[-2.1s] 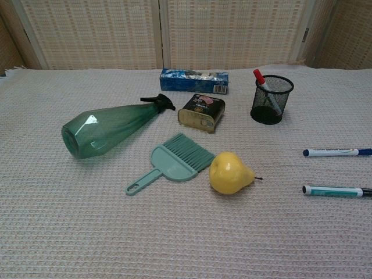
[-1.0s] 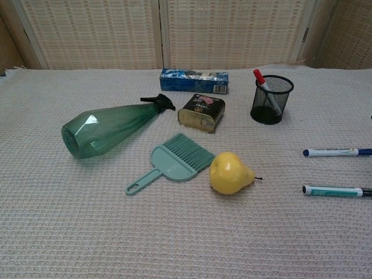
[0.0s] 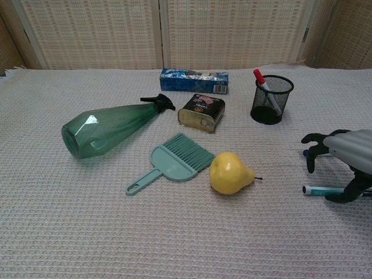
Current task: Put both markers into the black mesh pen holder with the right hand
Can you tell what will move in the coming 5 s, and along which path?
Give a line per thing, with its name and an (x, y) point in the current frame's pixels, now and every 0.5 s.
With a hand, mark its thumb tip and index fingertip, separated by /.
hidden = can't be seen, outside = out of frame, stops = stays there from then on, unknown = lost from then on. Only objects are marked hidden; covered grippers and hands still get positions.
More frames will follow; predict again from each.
teal and white marker with black cap: (339, 191) (339, 191) (339, 192) (339, 193) (337, 184) (325, 139) (309, 73) (293, 51) (275, 54) (267, 60) (263, 83)
right robot hand: (327, 197)/(311, 171) (316, 201)/(304, 180) (312, 199)/(308, 184) (311, 198)/(314, 185) (308, 187)/(313, 173) (299, 134)/(308, 119) (291, 58)/(301, 39) (278, 33)/(288, 16) (262, 36)/(272, 24) (259, 43)/(264, 32) (260, 44)/(258, 39)

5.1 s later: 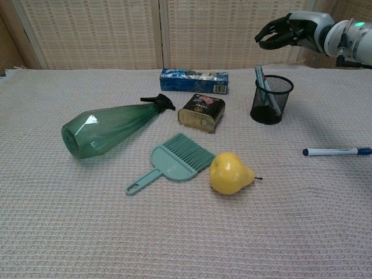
white marker with blue cap: (338, 152) (338, 152) (338, 152) (338, 152) (338, 152) (338, 152) (338, 152) (338, 152) (337, 151) (333, 139) (316, 95)
right robot hand: (260, 44)/(256, 41) (272, 20)/(267, 15) outside outside (339, 139)/(326, 128) (330, 147)/(317, 136) (323, 154)/(310, 143) (317, 157)/(307, 147) (316, 154)/(310, 147) (314, 140)/(309, 132) (302, 88)/(299, 78)

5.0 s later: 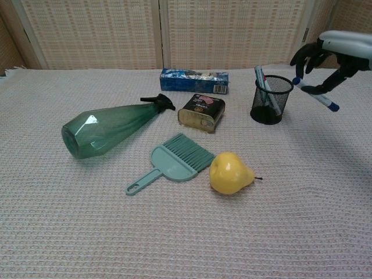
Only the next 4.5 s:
white marker with blue cap: (316, 95) (273, 40) (268, 41) (280, 61) (278, 78) (270, 90) stops
right robot hand: (302, 88)/(299, 78) (272, 19)/(269, 6) (269, 20)/(272, 10) (279, 42)/(281, 32) (279, 59)/(279, 48) (280, 59)/(275, 38) (302, 40)/(292, 9) (344, 42)/(327, 5) outside outside

